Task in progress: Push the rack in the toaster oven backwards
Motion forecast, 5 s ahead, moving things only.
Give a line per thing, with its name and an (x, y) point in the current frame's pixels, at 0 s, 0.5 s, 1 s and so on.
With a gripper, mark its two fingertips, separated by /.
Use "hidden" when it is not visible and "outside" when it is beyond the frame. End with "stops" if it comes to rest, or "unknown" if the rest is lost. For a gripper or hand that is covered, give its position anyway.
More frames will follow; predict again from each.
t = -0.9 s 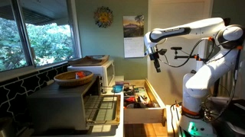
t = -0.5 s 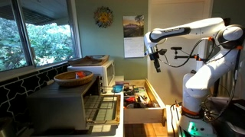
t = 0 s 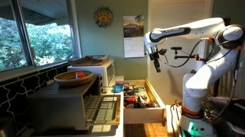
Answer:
metal wire oven rack: (98, 102) (98, 102) (98, 102) (98, 102) (98, 102) (98, 102) (98, 102) (98, 102) (98, 102) (96, 102) (93, 102)
gripper: (158, 72)/(160, 72) (158, 72)/(160, 72) (156, 74)/(157, 73) (145, 77)/(146, 78) (142, 79)/(142, 82) (142, 80)/(142, 83) (137, 87)/(138, 91) (129, 95)/(129, 98) (122, 97)/(122, 97) (116, 98)/(116, 98) (111, 97)/(111, 97)

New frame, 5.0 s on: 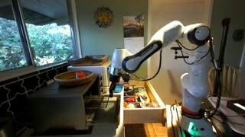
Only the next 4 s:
metal wire oven rack: (93, 102) (88, 102) (80, 102) (77, 102) (76, 102) stops
gripper: (111, 97)/(111, 97) (107, 99)/(107, 99) (98, 99)/(98, 99) (95, 99)/(95, 99) (92, 98)/(92, 98) (95, 100)/(95, 100) (114, 92)/(114, 92) (130, 82)/(131, 83) (139, 79)/(140, 81)

